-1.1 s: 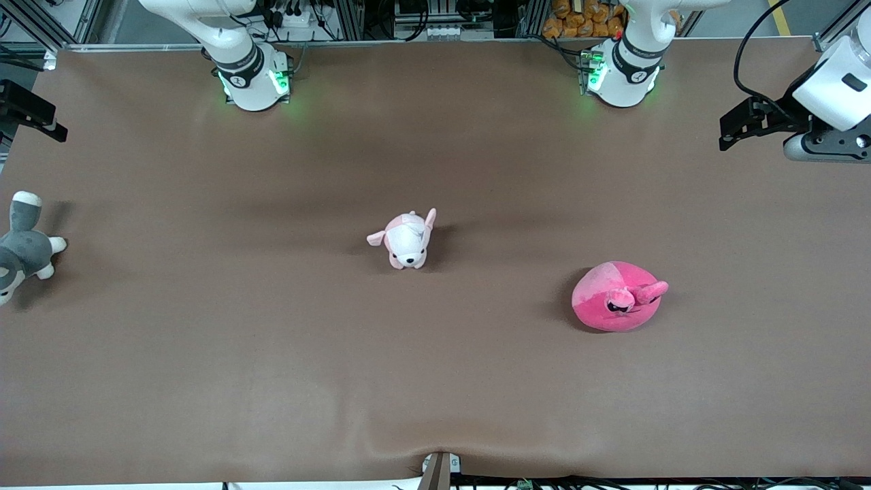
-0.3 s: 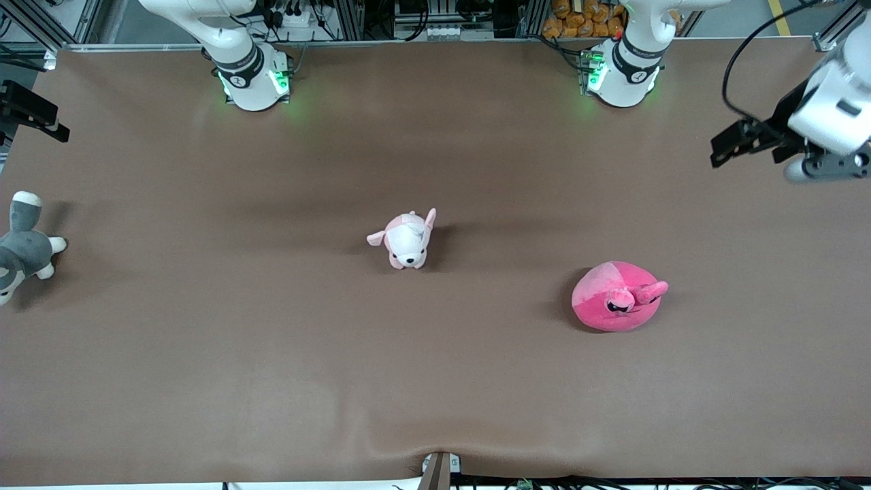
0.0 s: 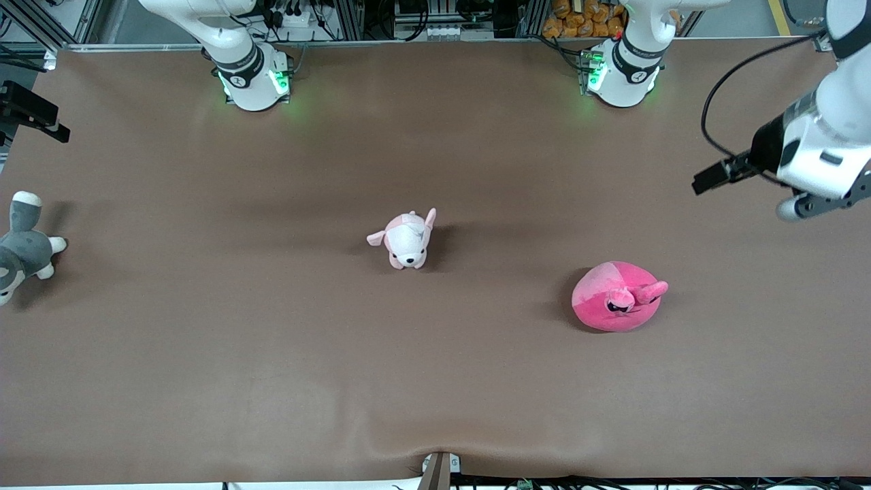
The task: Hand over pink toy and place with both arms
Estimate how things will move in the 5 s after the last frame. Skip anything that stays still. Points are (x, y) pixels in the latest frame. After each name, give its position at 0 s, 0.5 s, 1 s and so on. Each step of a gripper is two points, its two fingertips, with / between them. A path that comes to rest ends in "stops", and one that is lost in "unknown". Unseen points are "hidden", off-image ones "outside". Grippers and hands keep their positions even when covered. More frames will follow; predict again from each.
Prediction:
bright pink round plush toy: (618, 297) (618, 297) (618, 297) (618, 297) (618, 297) (618, 296) (622, 303) (579, 299) (483, 249) (406, 243) (395, 242)
robot's left gripper: (700, 192)/(749, 174) (689, 245)/(720, 211) (682, 279)/(700, 239) (680, 295)/(682, 252) (666, 306)/(663, 265) (647, 299)/(646, 276) (652, 300)/(652, 294) (607, 282)/(606, 276) (488, 226)/(488, 219) (402, 214)/(402, 208) (369, 213)/(368, 208)
robot's right gripper: (5, 140)/(66, 137) (7, 142)/(67, 139) (10, 146)/(70, 143) (11, 146)/(70, 143) (9, 150)/(69, 148) (12, 159)/(72, 158) (8, 168)/(65, 169) (63, 171)/(110, 184) (162, 166)/(180, 204) (262, 172)/(266, 222) (319, 171)/(329, 219)

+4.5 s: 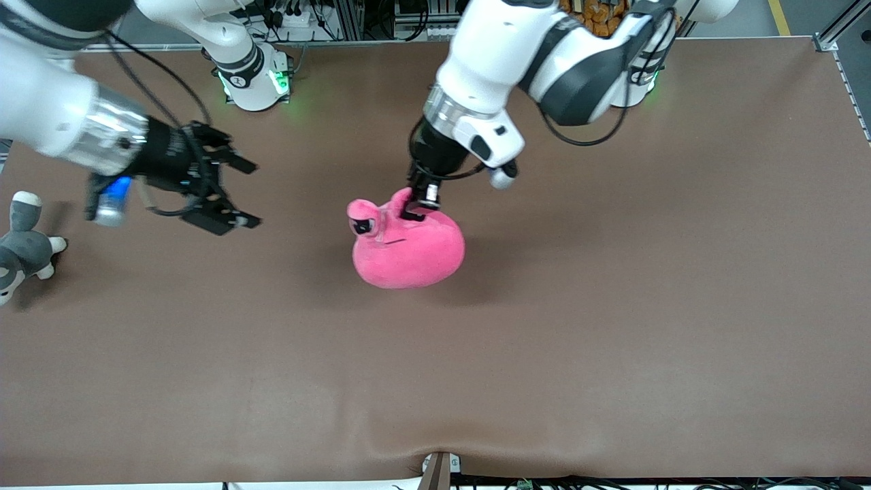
bright pink round plush toy: (407, 244) (396, 242) (385, 240) (358, 242) (319, 245) (265, 251) (205, 257) (193, 262) (193, 268) stops
robot's left gripper: (408, 214)/(408, 208) (370, 213)/(369, 208) (368, 214)/(368, 210) (367, 214)/(367, 209) (394, 241)/(391, 217) (487, 282)/(490, 241) (597, 281)/(610, 237) (672, 218)/(706, 188) (708, 186)/(759, 177) (717, 163)/(775, 166) (717, 157)/(775, 159)
robot's right gripper: (254, 172)/(257, 222) (317, 170)/(327, 218) (326, 202)/(329, 225) (326, 214)/(326, 218) (297, 225)/(298, 229) (195, 241)/(195, 245) (151, 246)/(152, 250) (149, 254)/(150, 257) (142, 251)/(151, 268) (102, 229)/(126, 264) (5, 163)/(46, 182)

